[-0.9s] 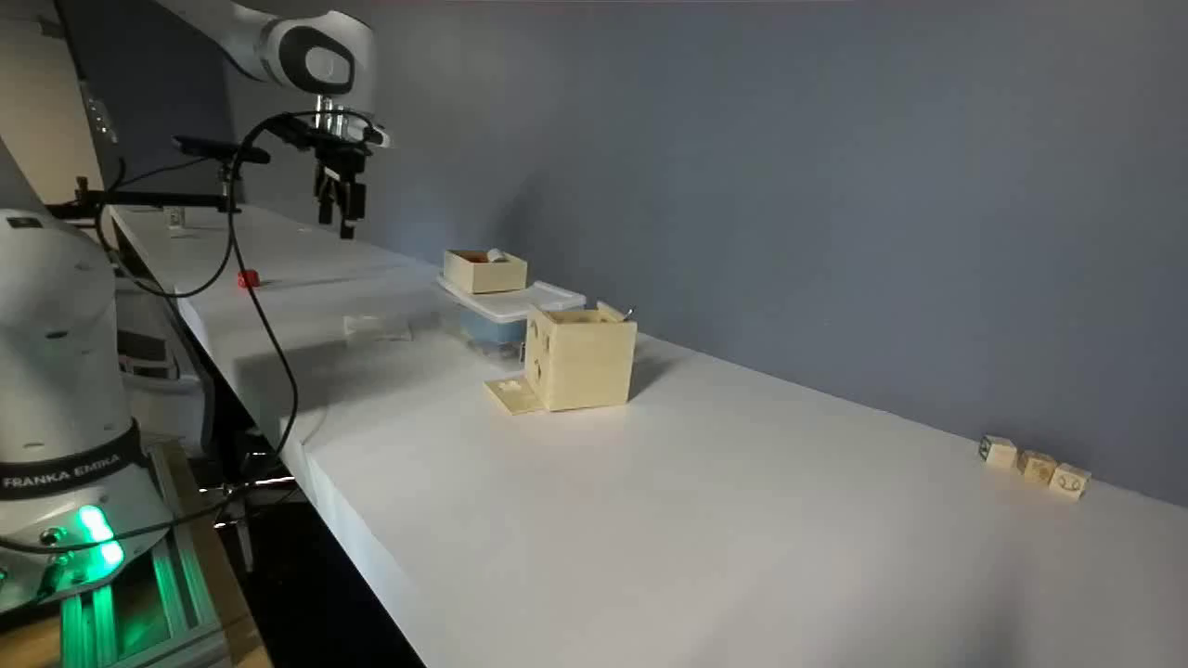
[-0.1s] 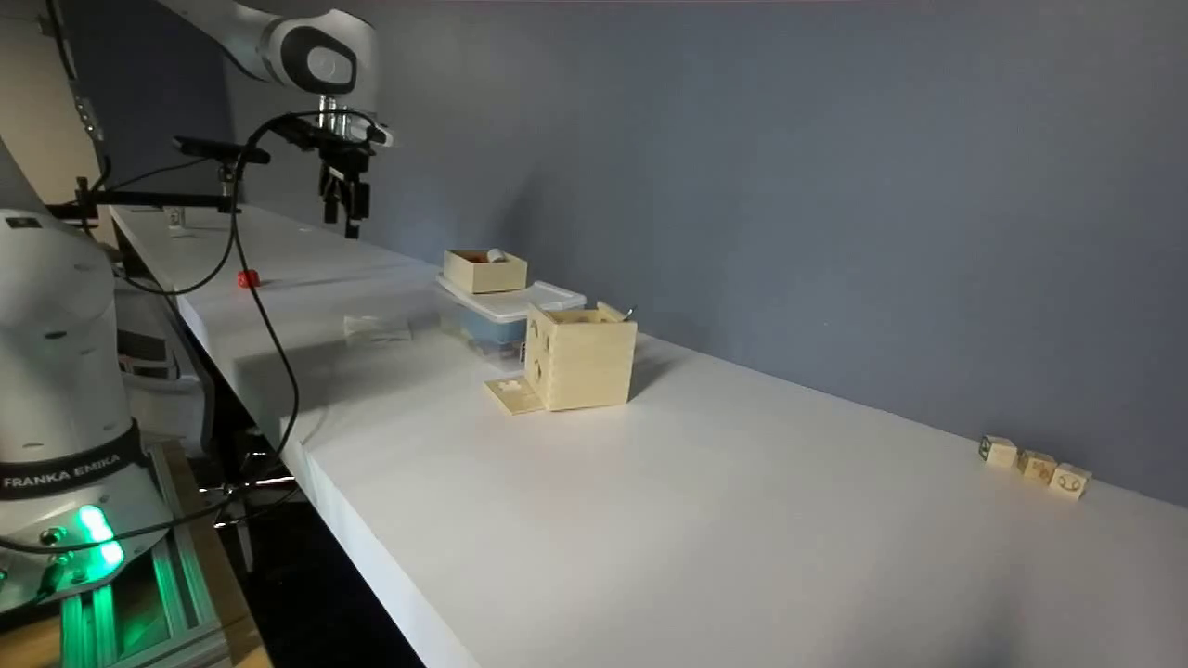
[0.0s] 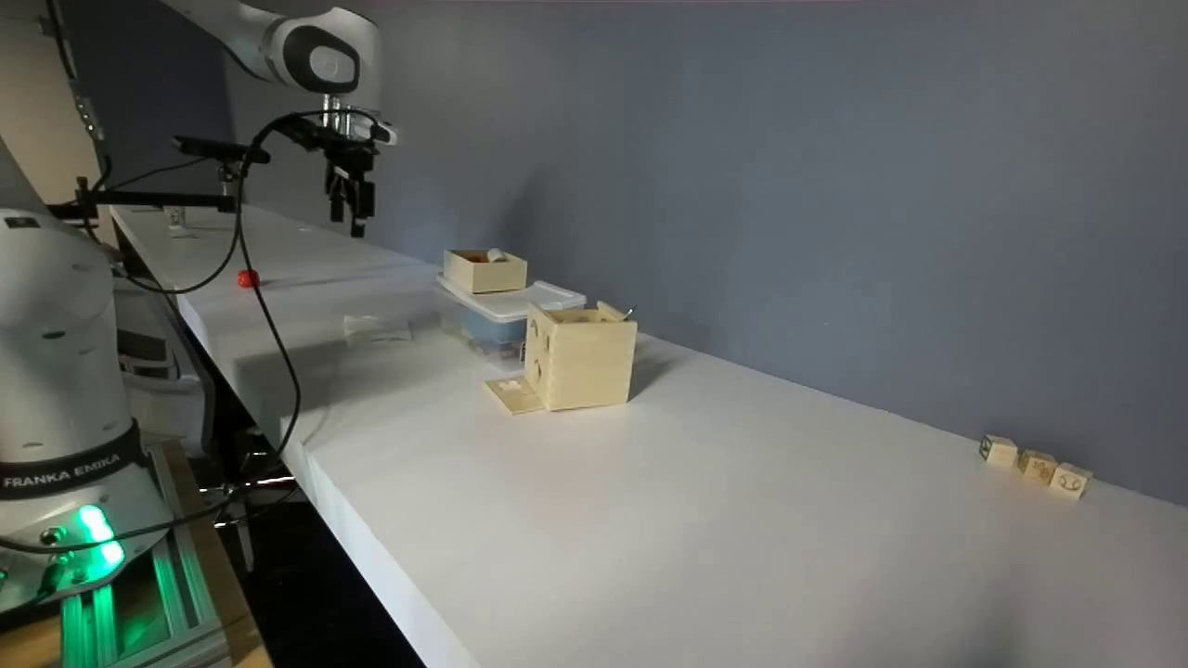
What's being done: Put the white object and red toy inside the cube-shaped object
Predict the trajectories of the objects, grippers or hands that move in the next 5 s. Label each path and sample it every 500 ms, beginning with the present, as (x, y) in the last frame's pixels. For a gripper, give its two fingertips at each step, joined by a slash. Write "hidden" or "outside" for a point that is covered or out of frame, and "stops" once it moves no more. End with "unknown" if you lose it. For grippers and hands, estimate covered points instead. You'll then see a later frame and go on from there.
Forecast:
white ring-shaped object: (496, 258) (496, 258) (496, 258) (496, 258) (496, 258) (496, 258) (496, 258) (496, 258) (496, 258) (498, 256) (520, 250)
gripper: (358, 236)/(339, 222) (422, 214)/(410, 198) (464, 209)/(455, 195) (486, 217)/(475, 207) (497, 228)/(486, 214) (502, 252)/(489, 235) (507, 255)/(495, 238) (504, 256)/(494, 242) (500, 261)/(490, 248) (497, 263)/(491, 254) (517, 237)/(512, 227)

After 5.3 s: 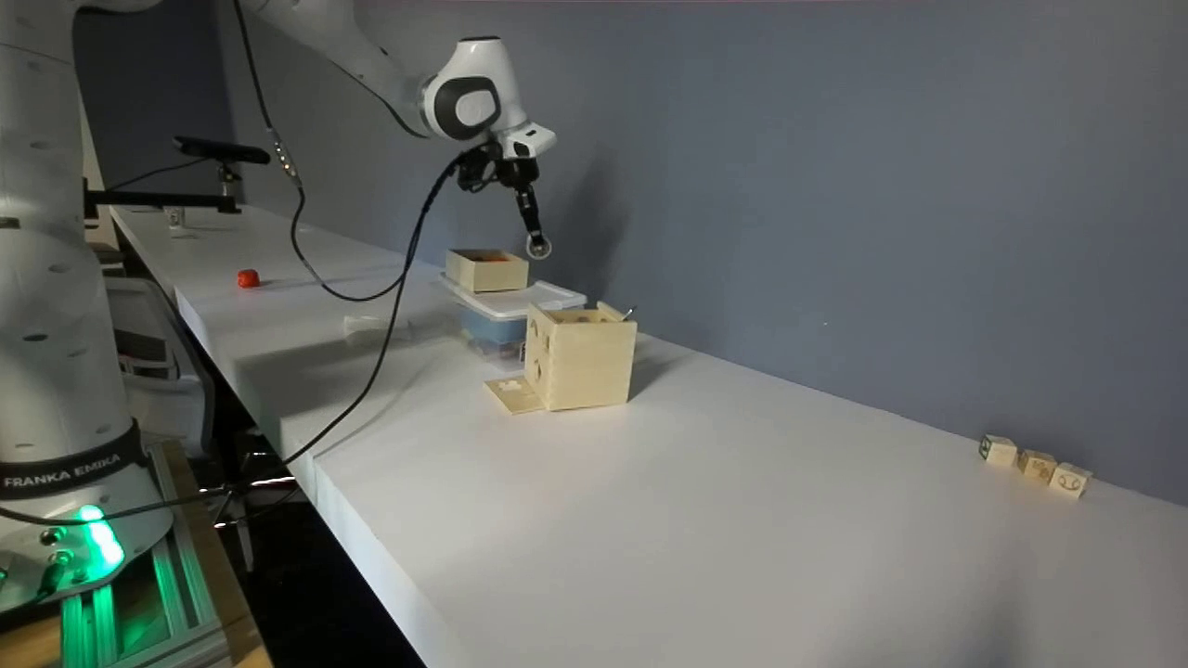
white ring-shaped object: (538, 247) (561, 287) (562, 307) hidden hidden hidden hidden hidden hidden hidden hidden
gripper: (538, 244)/(537, 234) (561, 283)/(567, 275) (549, 303)/(565, 298) (537, 285)/(570, 274) (507, 219)/(527, 204) (490, 217)/(495, 197) (466, 237)/(468, 216) (478, 239)/(482, 219) (490, 251)/(498, 232) (490, 258)/(498, 244) (491, 267)/(497, 256)

